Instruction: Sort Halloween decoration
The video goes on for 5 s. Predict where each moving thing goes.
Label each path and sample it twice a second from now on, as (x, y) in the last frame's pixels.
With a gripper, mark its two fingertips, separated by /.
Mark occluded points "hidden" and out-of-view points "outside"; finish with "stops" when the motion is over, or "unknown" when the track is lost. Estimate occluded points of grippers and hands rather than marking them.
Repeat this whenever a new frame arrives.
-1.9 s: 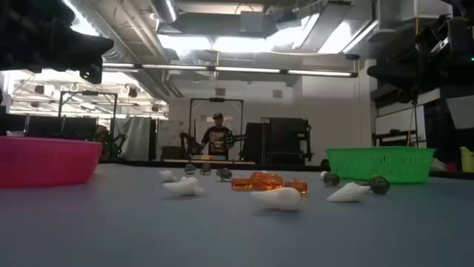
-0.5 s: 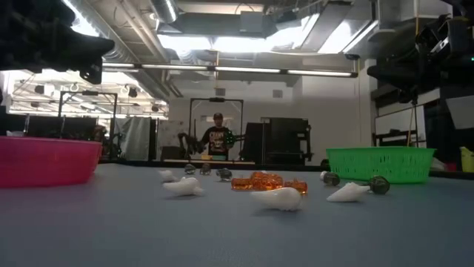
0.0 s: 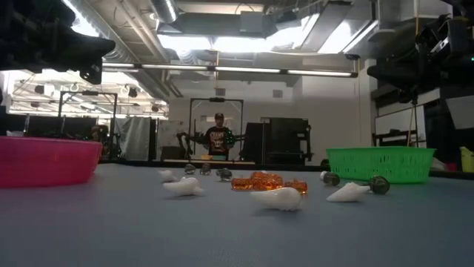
robot's right gripper: (368, 73)/(368, 73) (370, 70)/(367, 75) (374, 57)/(366, 71) (373, 13)/(364, 30) (335, 40)/(330, 48) (314, 78)/(306, 79) (316, 131)/(306, 128) (325, 167)/(312, 163) (331, 182)/(317, 177) (331, 181)/(321, 178) (330, 181)/(323, 179)

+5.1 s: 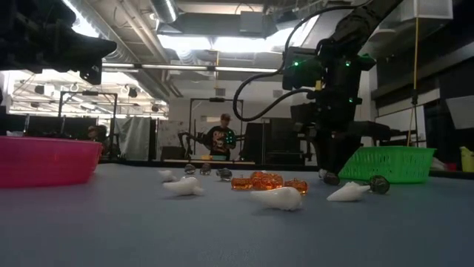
white ghost figurine: (325, 174) (319, 169) (314, 157) (309, 122) (353, 127) (369, 136) (369, 137) hidden hidden hidden hidden
robot's left gripper: (114, 45)/(114, 45) (114, 45)/(114, 45) (114, 45)/(114, 45) (114, 45)/(114, 45) (115, 45)/(115, 45) (114, 45)/(114, 45) (115, 40)/(115, 40) outside (130, 10)/outside (174, 21)/(176, 12) (209, 66)/(213, 61)
robot's right gripper: (329, 181)/(323, 179) (328, 181)/(324, 179) (311, 160)/(307, 159) (312, 127)/(308, 126) (359, 131)/(354, 132) (374, 139)/(369, 139) (374, 139)/(364, 138) (374, 138)/(362, 136) (358, 105)/(351, 104) (349, 77)/(342, 79) (361, 91)/(353, 92)

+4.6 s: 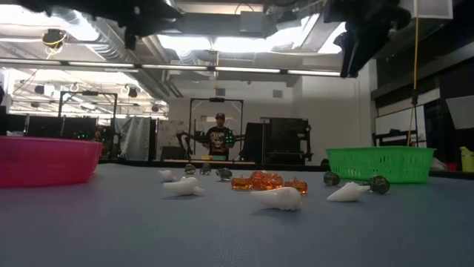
smoky gray translucent skull: (190, 169) (190, 169) (190, 169) (190, 169) (188, 169) (188, 169) (188, 169) (188, 169) (188, 169) (187, 167) (178, 140)
robot's left gripper: (183, 28)/(185, 20) (212, 79)/(216, 74) (203, 138)/(208, 136) (196, 167)/(200, 166) (194, 171)/(199, 170) (188, 174)/(192, 173) (189, 174)/(191, 173) (189, 174)/(191, 173) (189, 173)/(191, 173) (190, 171)/(192, 170) (174, 144)/(175, 143)
robot's right gripper: (350, 75)/(343, 78) (360, 96)/(354, 98) (335, 77)/(330, 83) stops

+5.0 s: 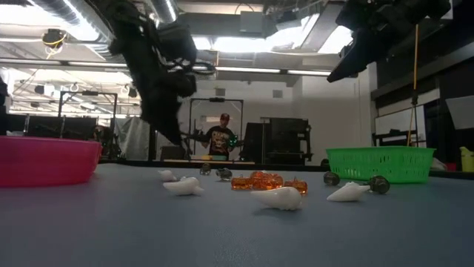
smoky gray translucent skull: (178, 140) (128, 137) (77, 135) hidden hidden hidden hidden hidden hidden hidden hidden
robot's left gripper: (174, 144)/(175, 143) (103, 132)/(105, 132) (70, 130)/(71, 130) (69, 129)/(70, 130) (68, 129)/(71, 130) (75, 131)/(80, 130) (96, 131)/(103, 126) (180, 102)/(187, 87) (216, 58)/(219, 39) (255, 68)/(255, 51) (251, 149)/(252, 146)

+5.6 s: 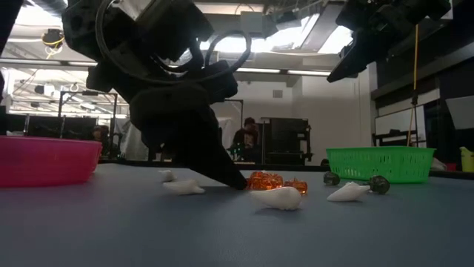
orange translucent pumpkin: (241, 183) (241, 183) (241, 183) (242, 176) (242, 136) (215, 76) (136, 69) (60, 100) (39, 114) (41, 118) (50, 114)
robot's left gripper: (244, 186)/(245, 189) (243, 187)/(244, 190) (243, 188)/(243, 190) (243, 187)/(243, 189) (251, 139)/(251, 137) (218, 67)/(217, 61) (137, 76)/(135, 70) (49, 98)/(42, 92) (31, 121)/(24, 117) (40, 121)/(34, 116) (52, 119)/(46, 114)

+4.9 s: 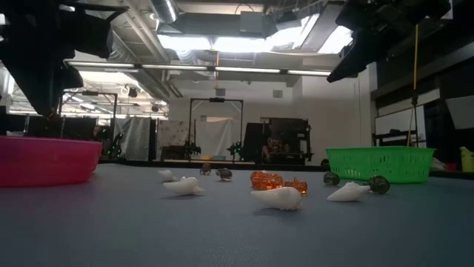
robot's left gripper: (49, 118)/(43, 114) (57, 121)/(49, 112) (90, 117)/(86, 108) (91, 117)/(87, 108) (97, 113)/(94, 103) (98, 113)/(95, 103) (98, 113)/(96, 103) stops
robot's right gripper: (333, 75)/(328, 81) (333, 75)/(328, 80) (306, 53)/(304, 65) (280, 82)/(279, 89) (264, 121)/(265, 124) (265, 151)/(267, 150) (260, 163)/(264, 161) (260, 163)/(265, 162) (259, 179)/(263, 176) stops

